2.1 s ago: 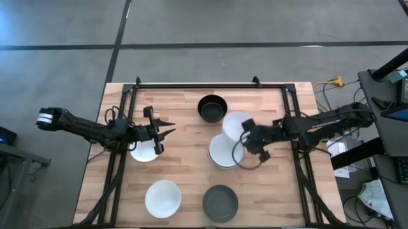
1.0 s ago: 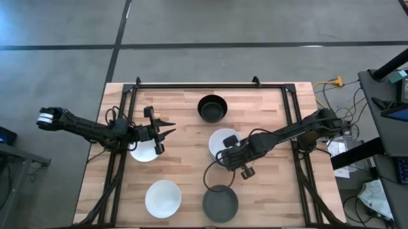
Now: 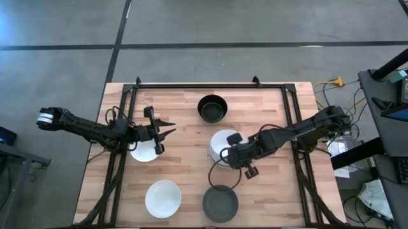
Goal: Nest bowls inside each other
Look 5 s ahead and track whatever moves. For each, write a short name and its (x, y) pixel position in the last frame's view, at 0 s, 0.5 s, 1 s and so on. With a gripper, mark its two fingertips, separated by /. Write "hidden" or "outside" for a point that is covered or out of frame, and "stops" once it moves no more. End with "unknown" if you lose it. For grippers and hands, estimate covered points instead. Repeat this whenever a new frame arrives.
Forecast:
robot's right gripper: (234, 162)/(233, 160) (233, 164)/(233, 163) (234, 165)/(232, 161) (234, 164)/(232, 160) (234, 164)/(234, 163) (233, 163)/(233, 163) (234, 164)/(234, 163) (234, 163)/(233, 160) (233, 180)/(231, 177) (235, 204)/(232, 201) (239, 211)/(234, 207)

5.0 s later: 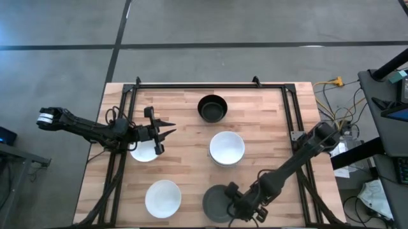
gray bowl: (221, 204) (219, 203) (220, 194) (220, 193) (222, 190) (221, 188) (218, 186) (212, 178) (220, 162) (228, 146) (228, 143)
robot's right gripper: (239, 211)/(234, 207) (237, 207)/(235, 206) (233, 205)/(233, 205) (234, 204)/(234, 204) (235, 200)/(235, 200) (234, 198)/(233, 198) (233, 197)/(233, 197) (223, 187)/(223, 187) (236, 165)/(236, 165) (237, 162)/(237, 162) (236, 158)/(236, 158)

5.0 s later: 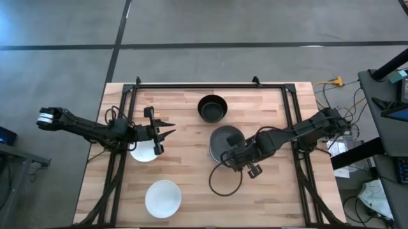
robot's right gripper: (236, 158)/(236, 158) (237, 161)/(237, 161) (236, 162)/(236, 162) (236, 162)/(236, 162) (236, 163)/(234, 161) (235, 163)/(234, 161) (235, 162)/(235, 162) (233, 161)/(231, 158) (223, 129)/(222, 126) (223, 111)/(221, 105) (218, 123)/(215, 116)

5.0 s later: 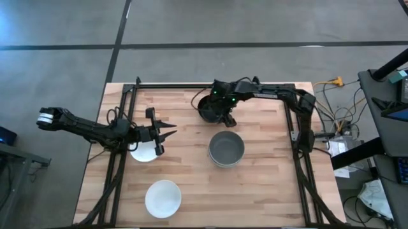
black bowl: (212, 109) (212, 109) (212, 109) (212, 109) (213, 109) (216, 105) (223, 109) (226, 135) (226, 144) stops
robot's right gripper: (218, 123)/(215, 117) (215, 122)/(214, 119) (217, 122)/(216, 121) (217, 124)/(216, 120) (217, 121)/(217, 121) (218, 114)/(218, 114) (229, 123)/(229, 123) (236, 153)/(236, 153) (233, 161)/(233, 161) stops

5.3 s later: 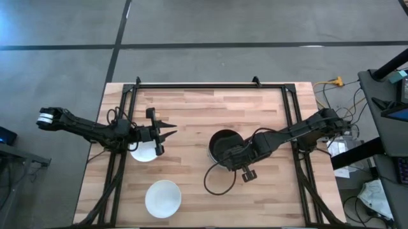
white bowl: (145, 146) (145, 146) (145, 146) (145, 146) (145, 146) (145, 146) (148, 146) (162, 140) (189, 136) (212, 139) (222, 143)
robot's left gripper: (177, 126)/(177, 130) (177, 126)/(177, 130) (177, 127)/(178, 130) (182, 130)/(182, 133) (162, 137)/(162, 141) (151, 127)/(150, 134) (157, 130)/(157, 135) (164, 128)/(164, 128) (195, 109)/(195, 109) (213, 118)/(213, 118) (230, 127)/(230, 127)
robot's right gripper: (233, 162)/(233, 162) (234, 163)/(233, 161) (240, 159)/(239, 155) (247, 160)/(245, 157) (258, 154)/(257, 151) (260, 153)/(260, 149) (260, 153)/(260, 149) (260, 153)/(260, 149) (260, 153)/(260, 149) (258, 144)/(257, 140) (260, 143)/(259, 140)

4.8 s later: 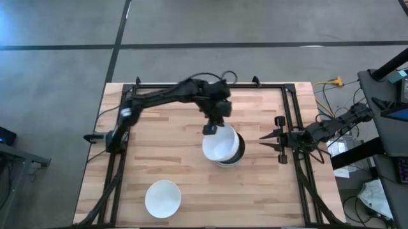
robot's left gripper: (224, 126)/(224, 126) (229, 129)/(229, 129) (229, 126)/(228, 131) (230, 126)/(227, 133) (245, 136)/(244, 138) (250, 143)/(250, 143) (250, 145)/(250, 145) (248, 145)/(247, 146) (197, 159)/(197, 160) (166, 174)/(166, 176) (167, 180)/(166, 187)

